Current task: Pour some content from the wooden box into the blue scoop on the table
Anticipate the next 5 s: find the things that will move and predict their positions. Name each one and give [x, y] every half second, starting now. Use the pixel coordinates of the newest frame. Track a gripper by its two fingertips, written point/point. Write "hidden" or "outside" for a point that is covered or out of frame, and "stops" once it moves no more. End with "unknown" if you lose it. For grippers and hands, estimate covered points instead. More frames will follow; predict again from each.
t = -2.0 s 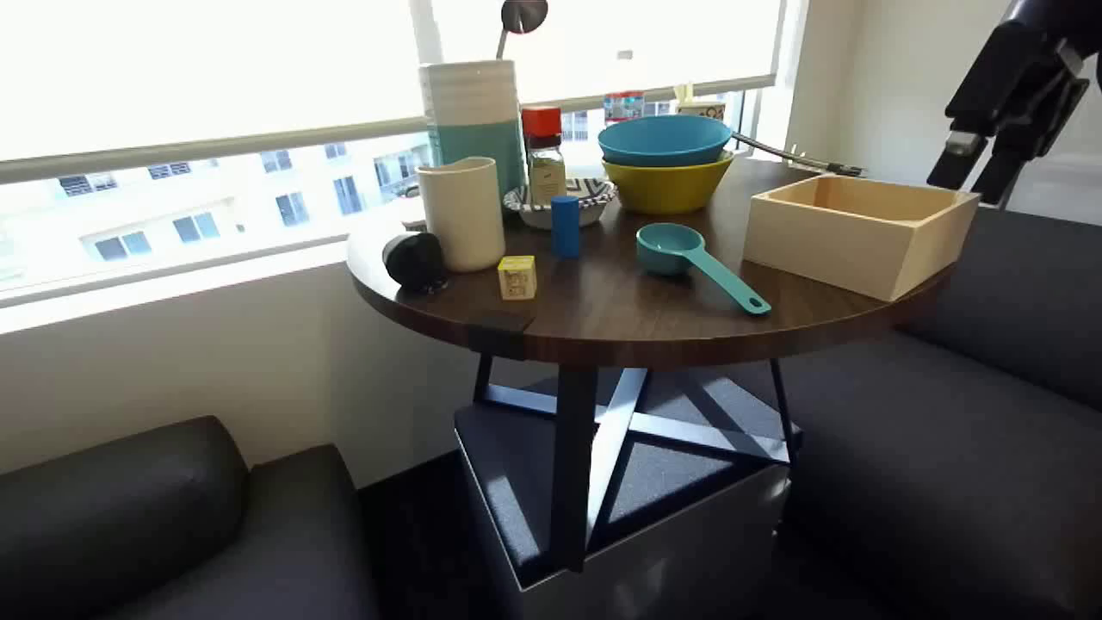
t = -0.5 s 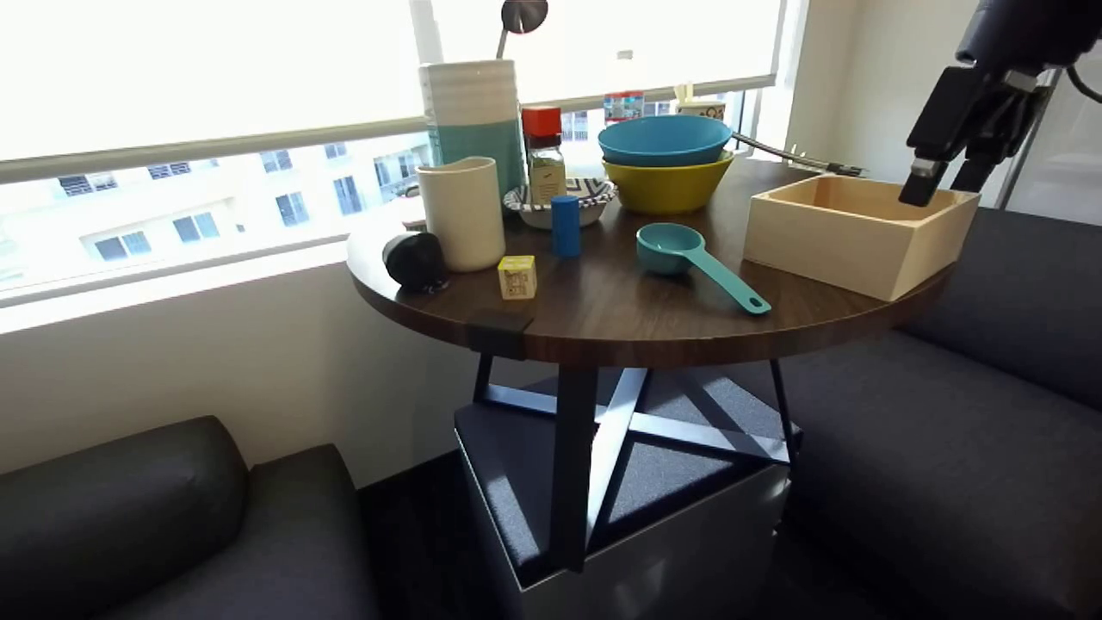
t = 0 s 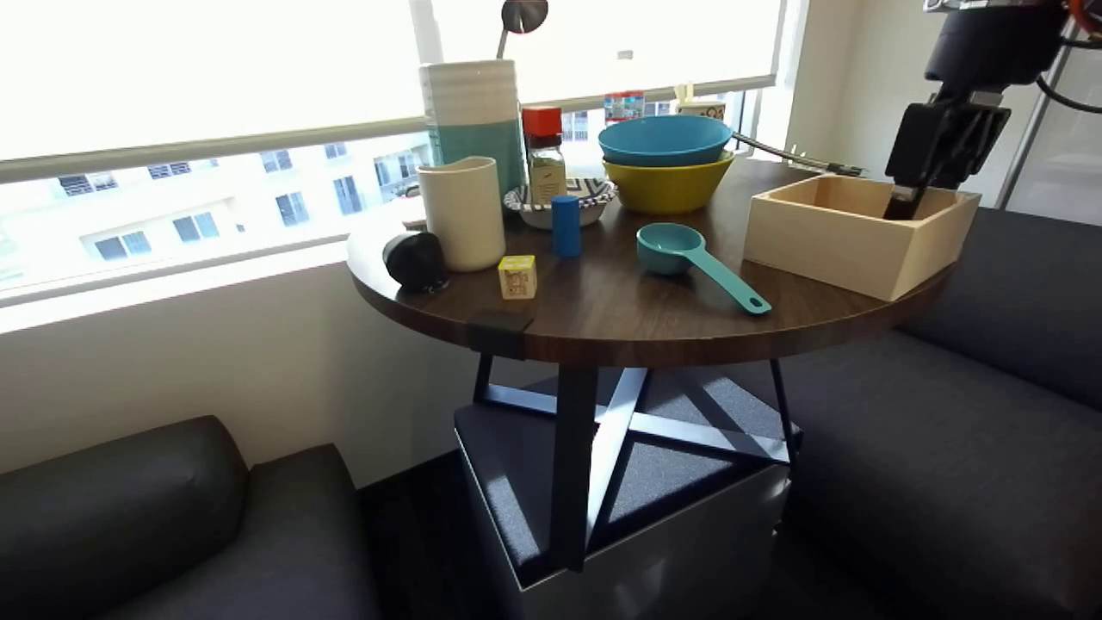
wooden box: [859, 234] [865, 230] [858, 215] [863, 191] [870, 163] [868, 136] [834, 112] [799, 106] [784, 108] [780, 112] [768, 108]
pile of colorful beads: hidden hidden hidden hidden hidden hidden [777, 121] [747, 128] [734, 133] [732, 142] [729, 145]
gripper: [925, 218]/[894, 226] [906, 224]/[897, 226] [898, 220]/[896, 221] [910, 184]/[907, 185] [934, 138]/[931, 140] [913, 105]/[911, 108] [873, 59]/[871, 64] [823, 44]/[823, 49] [804, 45]/[803, 50] [790, 45]/[790, 50] [771, 36]/[772, 42]

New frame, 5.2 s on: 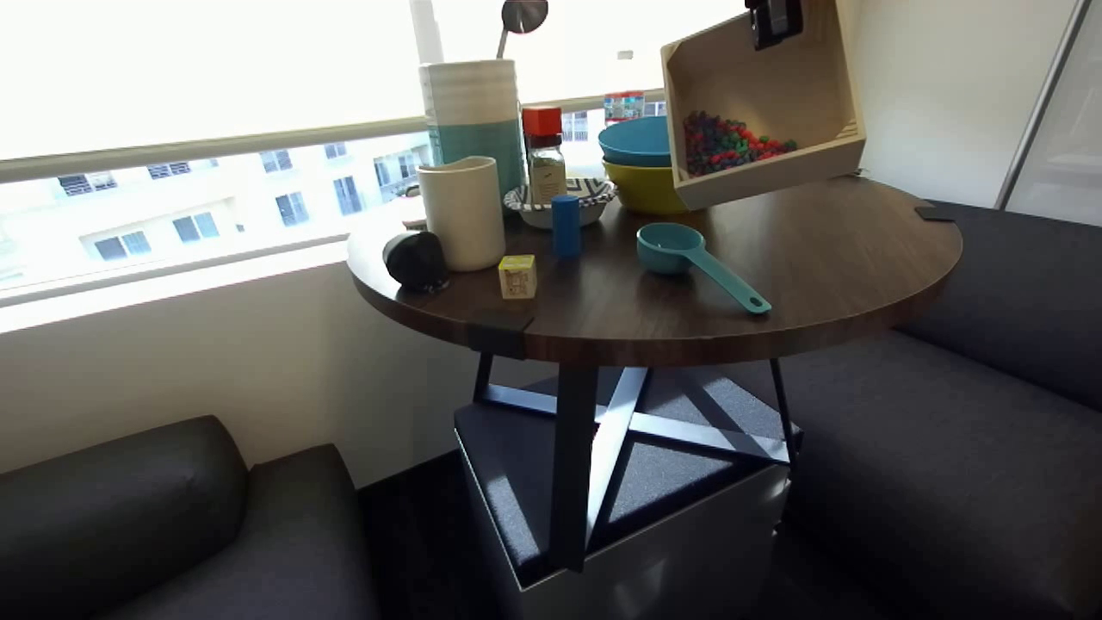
wooden box: [763, 107] [756, 105] [750, 104] [766, 100] [778, 97] [769, 101] [757, 107] [746, 110] [737, 112] [726, 110] [712, 105]
pile of colorful beads: [728, 146] [726, 150] [723, 153] [741, 154] [755, 155] [751, 160] [741, 168] [732, 171] [723, 173] [714, 170] [701, 165]
gripper: [765, 30]/[766, 36] [748, 16]/[749, 22] [742, 21]/[743, 27] [743, 21]/[745, 27] [765, 15]/[767, 21] [755, 9]/[758, 16] [738, 29]/[740, 35] [724, 28]/[726, 34] [719, 37]/[721, 43] [708, 19]/[711, 25] [689, 21]/[691, 27]

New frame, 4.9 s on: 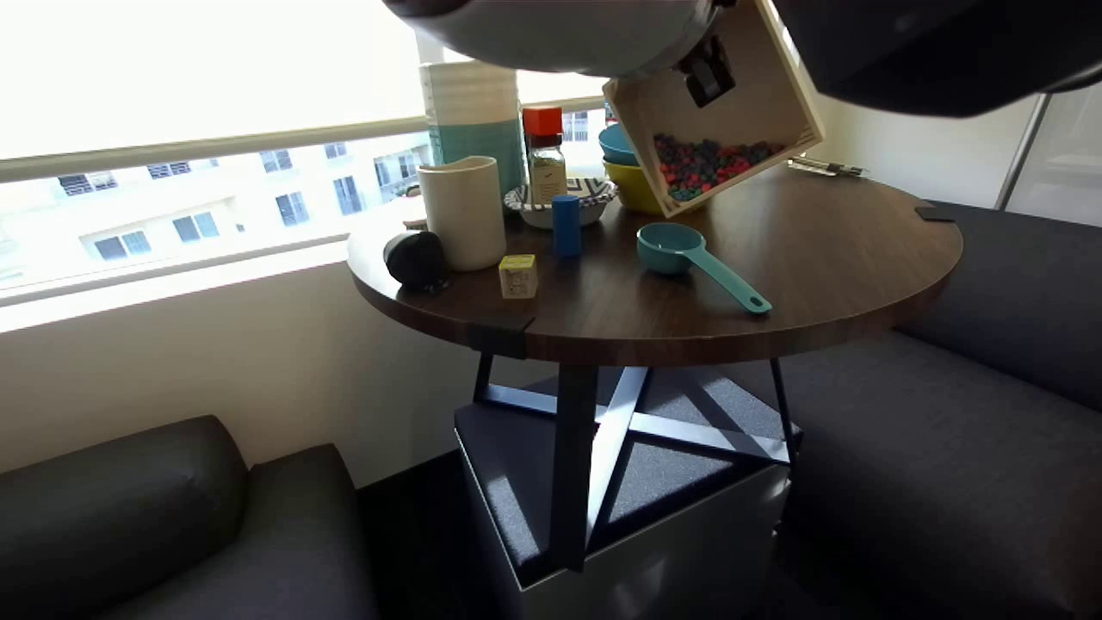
wooden box: [715, 105] [706, 103] [704, 103] [706, 102] [707, 101] [709, 100] [713, 100] [722, 93] [764, 98] [802, 113] [814, 130]
pile of colorful beads: [703, 165] [697, 165] [694, 167] [696, 168] [698, 170] [700, 171] [704, 171] [712, 161] [746, 167] [757, 182] [758, 192]
gripper: [693, 19]/[696, 25] [680, 20]/[682, 26] [673, 22]/[676, 27] [668, 19]/[672, 25] [668, 21]/[672, 26] [675, 20]/[679, 26] [678, 19]/[682, 25] [697, 8]/[700, 14] [754, 9]/[756, 16] [808, 29]/[808, 36] [816, 40]/[817, 47]

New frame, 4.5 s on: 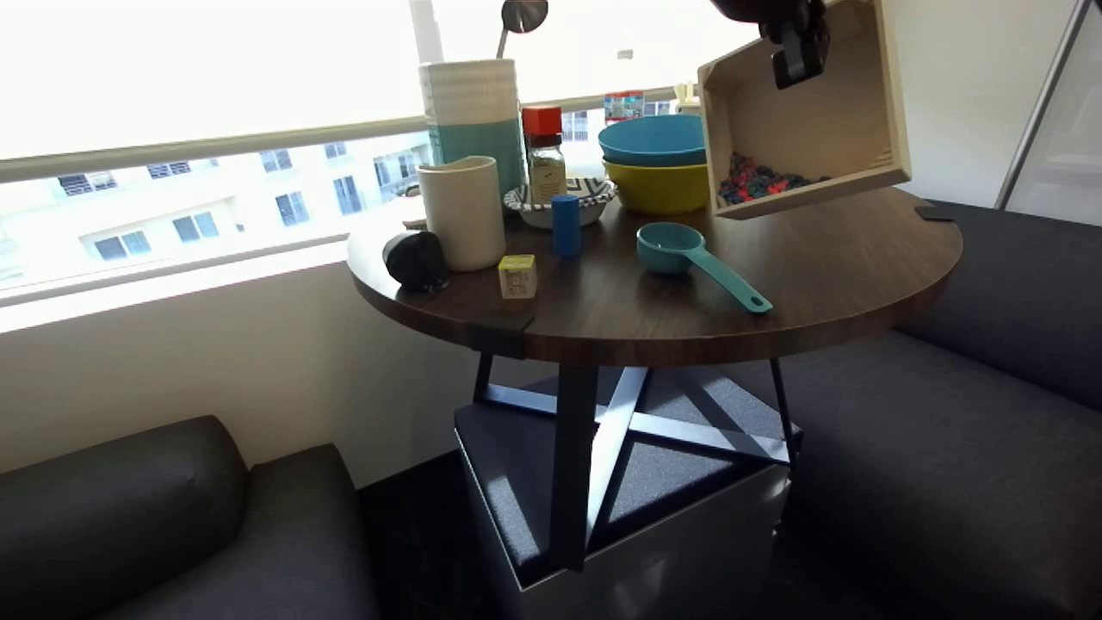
wooden box: [804, 114] [815, 131] [826, 149] [837, 169] [845, 193] [854, 206] [863, 210] [859, 219] [856, 223] [856, 234] [854, 236]
pile of colorful beads: [758, 183] [758, 192] [758, 202] [758, 211] [762, 217] hidden hidden hidden hidden hidden hidden
gripper: [810, 31]/[811, 38] [816, 41]/[817, 48] [851, 75]/[850, 81] [879, 106]/[876, 112] [901, 145]/[897, 149] [916, 166]/[911, 169] [928, 181]/[923, 184] [916, 201]/[911, 203] [914, 209]/[909, 211] [923, 224]/[911, 228] [963, 227]/[905, 255]

